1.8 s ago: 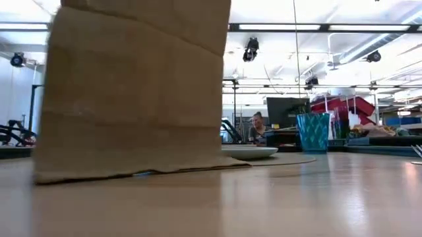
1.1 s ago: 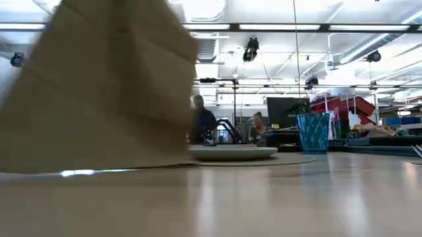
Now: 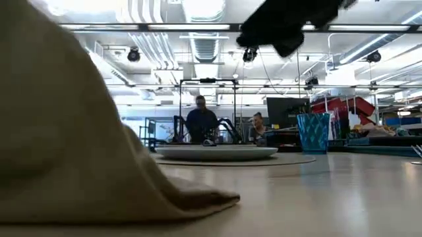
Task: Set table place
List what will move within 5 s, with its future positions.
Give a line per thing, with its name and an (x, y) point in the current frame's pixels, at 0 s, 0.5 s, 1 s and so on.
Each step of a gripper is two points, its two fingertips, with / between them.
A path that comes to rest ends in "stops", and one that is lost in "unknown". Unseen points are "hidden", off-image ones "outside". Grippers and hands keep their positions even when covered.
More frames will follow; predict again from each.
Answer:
tan cloth napkin: (66, 138) (129, 138) (135, 137) (136, 131) (144, 108) (155, 88) (156, 76) (142, 77) (127, 78) (129, 87) (153, 110)
left gripper: outside (125, 45)/(134, 40) (127, 55)/(135, 49) (128, 46)/(135, 39) (129, 18)/(135, 13) outside outside outside outside outside outside
right gripper: (284, 53)/(242, 43) (224, 127)/(223, 124) (256, 164)/(243, 150) (239, 150)/(238, 141) (238, 107)/(239, 101) outside outside outside outside outside outside

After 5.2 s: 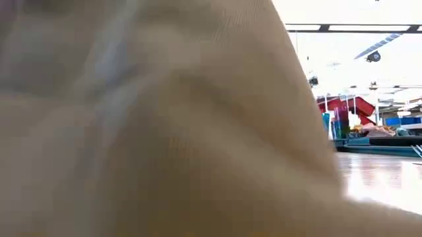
tan cloth napkin: (162, 122) (192, 119) (203, 118) (186, 124) (121, 144) (90, 159) (83, 159) (88, 163) (92, 169) (92, 171) (94, 165)
left gripper: outside outside outside outside (33, 125)/(43, 122) (9, 104)/(19, 101) (24, 46)/(34, 44) (11, 38)/(21, 36) (1, 72)/(8, 70) (0, 79)/(5, 77) outside
right gripper: outside outside outside (290, 112)/(284, 107) (224, 130)/(219, 126) (164, 134)/(161, 129) (138, 149)/(133, 144) (127, 142)/(121, 135) (117, 135)/(112, 129) (121, 156)/(95, 143) (122, 149)/(99, 137)

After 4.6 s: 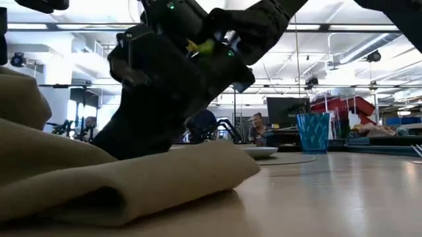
tan cloth napkin: (92, 171) (95, 163) (97, 156) (99, 148) (100, 155) (102, 162) (105, 167) (109, 170) (107, 170) (103, 165) (105, 168)
left gripper: (0, 79)/(5, 76) outside outside outside outside (0, 50)/(0, 46) stops
right gripper: (122, 161)/(91, 146) (122, 146)/(101, 134) (122, 130)/(111, 122) (123, 114)/(121, 110) (121, 126)/(118, 121) (119, 137)/(115, 132) (131, 147)/(114, 135) (145, 151)/(116, 132) (133, 142)/(114, 126) (106, 124)/(102, 118) (110, 127)/(106, 121)

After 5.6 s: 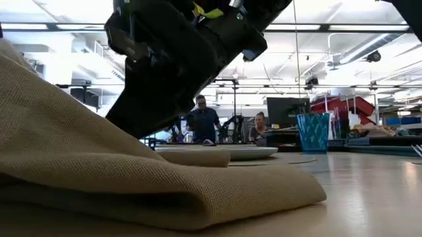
tan cloth napkin: (104, 170) (105, 168) (127, 163) (138, 122) (124, 94) (92, 105) (75, 131) (67, 156) (73, 181) stops
right gripper: (125, 138)/(105, 125) (99, 123)/(93, 116) (157, 106)/(154, 102) outside outside outside outside (208, 43)/(203, 40) (133, 67)/(126, 50) (49, 115)/(35, 91) (11, 125)/(0, 93)

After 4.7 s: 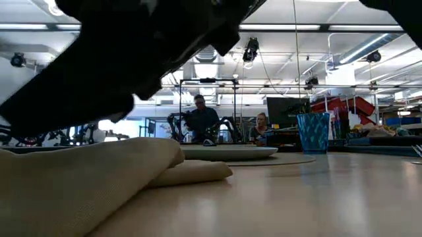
tan cloth napkin: (73, 181) (73, 181) (73, 181) (72, 180) (71, 178) (72, 179) (73, 174) (76, 158) (82, 128) (102, 105) (105, 97)
right gripper: (18, 134)/(0, 111) (5, 118)/(0, 81) (0, 130)/(0, 90) (0, 150)/(0, 116) (0, 135)/(0, 114) (0, 139)/(0, 127) (15, 137)/(14, 129) (51, 120)/(48, 115) (119, 85)/(116, 80) (162, 34)/(158, 30) (190, 29)/(187, 25)

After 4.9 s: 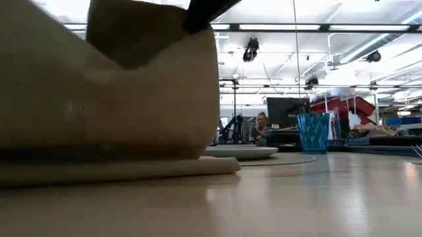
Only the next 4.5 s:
tan cloth napkin: (105, 99) (105, 92) (121, 96) (136, 100) (140, 107) (138, 114) (136, 122) (125, 129) (107, 134) (89, 140)
left gripper: outside outside outside outside outside outside (79, 35)/(74, 41) (69, 44)/(66, 48) (52, 59)/(53, 59) (35, 73)/(40, 70)
right gripper: (190, 29)/(187, 25) outside outside outside outside outside (199, 63)/(198, 59) (201, 74)/(199, 70) (205, 91)/(201, 88) (208, 109)/(203, 106)

